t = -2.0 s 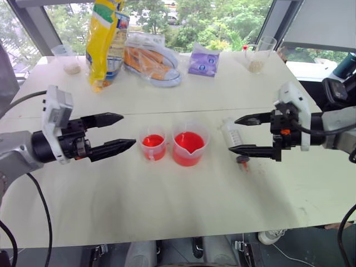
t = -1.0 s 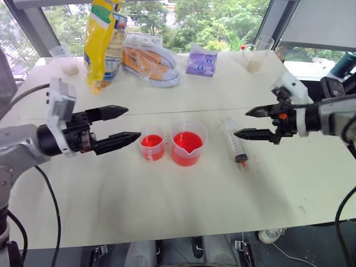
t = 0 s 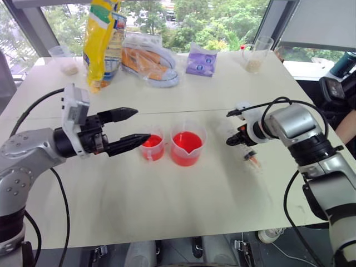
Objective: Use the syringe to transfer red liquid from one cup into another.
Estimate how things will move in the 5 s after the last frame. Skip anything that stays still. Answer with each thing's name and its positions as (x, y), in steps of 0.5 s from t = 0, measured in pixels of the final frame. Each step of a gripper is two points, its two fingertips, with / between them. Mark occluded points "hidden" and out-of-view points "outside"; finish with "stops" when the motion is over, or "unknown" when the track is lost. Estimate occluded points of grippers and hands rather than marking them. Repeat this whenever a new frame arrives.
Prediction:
clear plastic syringe: (239, 141) (241, 119) (216, 119) (191, 120) (184, 121) (183, 121) (183, 119) (182, 116) stops
left gripper: (139, 111)/(151, 135) (139, 103)/(151, 128) (152, 92)/(162, 118) (165, 81)/(174, 108) (172, 84)/(182, 107) (182, 92)/(185, 99) (184, 92)/(185, 95) (183, 88)/(184, 91) (183, 85)/(184, 89) stops
right gripper: (226, 143)/(234, 137) (230, 121)/(239, 116) (205, 122)/(215, 115) (180, 124)/(192, 114) (174, 127)/(187, 115) stops

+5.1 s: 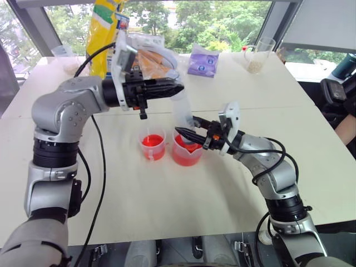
clear plastic syringe: (182, 114) (173, 101) (162, 86) (150, 80) (145, 90) (140, 100) (138, 103) (136, 102) (147, 92) (175, 64) (203, 37)
left gripper: (183, 85)/(184, 87) (158, 67)/(164, 75) (128, 46)/(139, 60) (99, 23)/(113, 42) (115, 38)/(124, 49) (132, 52)/(135, 56) (134, 59)/(136, 63) (133, 61)/(134, 65) (131, 67)/(135, 74) (127, 76)/(136, 90) (122, 85)/(137, 107)
right gripper: (175, 127)/(186, 115) (164, 115)/(177, 102) (151, 100)/(166, 86) (138, 91)/(154, 76) (135, 102)/(148, 88) (131, 113)/(143, 99) (129, 116)/(141, 102) (125, 113)/(138, 99) (136, 100)/(148, 88) (163, 69)/(176, 61) (190, 38)/(205, 34)

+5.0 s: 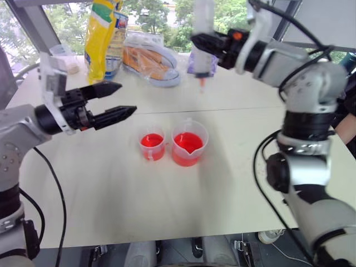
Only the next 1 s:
clear plastic syringe: (203, 37) (236, 116) (236, 135)
left gripper: (122, 85)/(137, 107) (131, 95)/(145, 118) (136, 101)/(149, 123)
right gripper: (190, 38)/(205, 34) (226, 117)/(236, 114) (225, 132)/(237, 128)

